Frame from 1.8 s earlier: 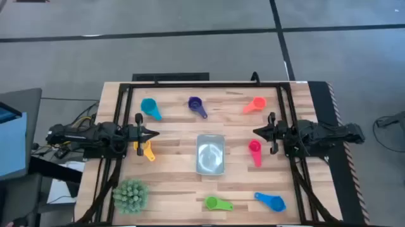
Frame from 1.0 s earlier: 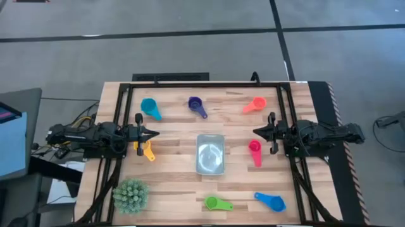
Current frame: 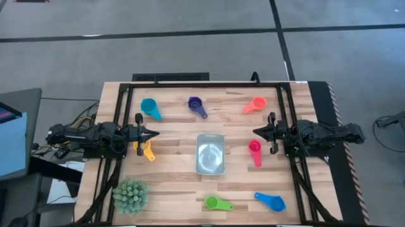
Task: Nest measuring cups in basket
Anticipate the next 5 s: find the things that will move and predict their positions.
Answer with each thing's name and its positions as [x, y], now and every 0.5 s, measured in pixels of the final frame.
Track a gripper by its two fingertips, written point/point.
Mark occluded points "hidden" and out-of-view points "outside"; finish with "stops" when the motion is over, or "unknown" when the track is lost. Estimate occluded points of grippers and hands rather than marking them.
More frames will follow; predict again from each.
robot's left gripper: [159, 134]/[159, 134] [158, 128]/[158, 128] [153, 115]/[153, 115] [152, 112]/[152, 112] [153, 121]/[153, 121] [142, 134]/[145, 136] [136, 143]/[140, 146] [128, 139]/[133, 142] [125, 141]/[129, 144] [129, 145]/[132, 148] [135, 142]/[137, 146]
robot's right gripper: [253, 131]/[253, 130] [253, 131]/[253, 130] [253, 131]/[253, 129] [256, 116]/[256, 115] [246, 114]/[247, 114] [219, 106]/[220, 106] [189, 114]/[191, 112] [164, 125]/[169, 121] [152, 143]/[157, 137] [152, 151]/[155, 144] [156, 150]/[160, 143]

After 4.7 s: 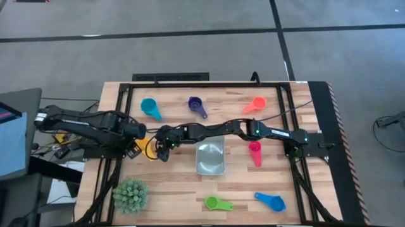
robot's left gripper: [131, 146]/[133, 149] [136, 145]/[139, 149] [136, 149]/[138, 152] [138, 146]/[141, 149] [137, 141]/[141, 143] [139, 140]/[143, 141] [137, 129]/[141, 130] [139, 132]/[143, 133] [140, 133]/[144, 133] stops
robot's right gripper: [154, 152]/[157, 144] [153, 149]/[157, 142] [157, 150]/[162, 143] [172, 122]/[177, 115] [181, 114]/[186, 108] [163, 115]/[168, 112] [157, 114]/[162, 109] [156, 113]/[161, 108] [156, 121]/[162, 115] [157, 119]/[162, 115] [157, 117]/[161, 115]

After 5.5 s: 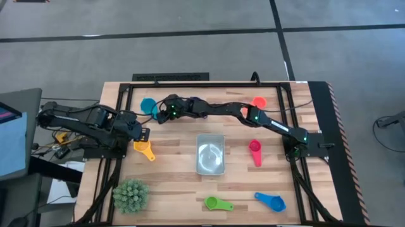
yellow measuring cup: [144, 148] [144, 148] [144, 148] [144, 148] [144, 148] [144, 148] [144, 148] [145, 147] [146, 145] [154, 143] [166, 139]
robot's left gripper: [139, 137]/[143, 137] [139, 137]/[143, 138] [137, 127]/[141, 128] [138, 110]/[140, 110] [144, 104]/[144, 104] [150, 100]/[150, 100] [145, 113]/[145, 113] [138, 132]/[142, 133] [134, 138]/[140, 140] [146, 142]/[146, 142] [162, 132]/[162, 132]
robot's right gripper: [157, 116]/[159, 115] [158, 122]/[159, 122] [157, 116]/[157, 116] [156, 103]/[156, 103] [158, 101]/[158, 101] [174, 90]/[174, 90] [186, 98]/[186, 98] [194, 87]/[195, 86] [201, 88]/[202, 86] [200, 96]/[201, 94] [196, 117]/[196, 114]

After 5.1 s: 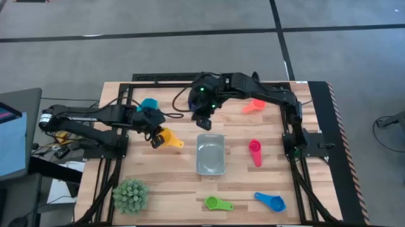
yellow measuring cup: [168, 138] [169, 132] [169, 126] [169, 122] [168, 121] [165, 117] [156, 111] [151, 108] [151, 105] stops
robot's left gripper: [165, 129]/[165, 129] [166, 118]/[166, 118] [164, 115]/[164, 115] [163, 115]/[163, 115] [162, 111]/[162, 111] [161, 107]/[161, 107] [140, 101]/[143, 104] [133, 112]/[139, 115] [132, 111]/[139, 113] [132, 107]/[138, 109] [132, 106]/[138, 108]
robot's right gripper: [192, 120]/[192, 118] [178, 136]/[179, 129] [171, 115]/[172, 109] [167, 116]/[167, 107] [175, 126]/[176, 120] [176, 126]/[176, 124] [158, 115]/[158, 115] [154, 110]/[154, 110] [156, 105]/[156, 105] stops

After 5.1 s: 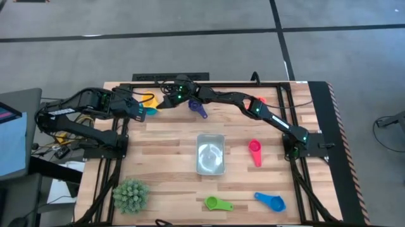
yellow measuring cup: [152, 103] [152, 103] [151, 104] [152, 108] [153, 110] [153, 110] [153, 110] [153, 110] [153, 110] [154, 110] [163, 118]
teal measuring cup: [147, 107] [147, 107] [148, 107] [148, 108] [147, 108] [147, 108] [147, 108] [147, 108] [147, 108] [147, 109] [156, 117]
robot's left gripper: [132, 106]/[138, 108] [132, 107]/[139, 109] [132, 108]/[139, 110] [132, 108]/[139, 110] [132, 109]/[139, 110] [136, 98]/[143, 100] [144, 91]/[150, 94] [148, 98]/[154, 100] [147, 101]/[152, 103] [144, 104]/[149, 106] [154, 114]/[155, 114]
robot's right gripper: [156, 107]/[156, 107] [156, 107]/[156, 107] [155, 105]/[157, 106] [156, 112]/[158, 113] [160, 119]/[162, 120] [176, 106]/[178, 103] [197, 110]/[198, 107] [202, 106]/[203, 104] [202, 107]/[203, 105] [201, 111]/[202, 109] [208, 107]/[209, 105]

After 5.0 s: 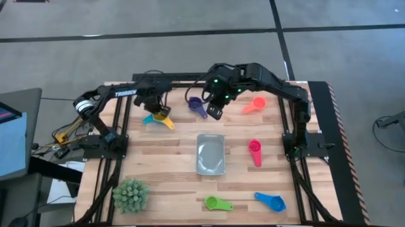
yellow measuring cup: [163, 118] [168, 127] [174, 136] [175, 137] [175, 137] [175, 137] [174, 138] [172, 141] stops
teal measuring cup: [156, 117] [162, 128] [168, 139] stops
robot's left gripper: [154, 114]/[155, 114] [166, 132]/[166, 132] [163, 135]/[166, 135] [156, 132]/[161, 132] [148, 125]/[153, 126] [144, 123]/[147, 127] [144, 125]/[146, 130] [143, 121]/[146, 125] [154, 123]/[156, 125] [156, 129]/[156, 129] [160, 138]/[160, 138]
robot's right gripper: [208, 107]/[209, 105] [211, 108]/[211, 108] [210, 129]/[210, 128] [217, 129]/[216, 126] [195, 129]/[195, 126] [180, 136]/[181, 133] [181, 142]/[183, 135] [175, 154]/[176, 149] [183, 152]/[184, 147] [179, 157]/[179, 154] [178, 153]/[179, 151]

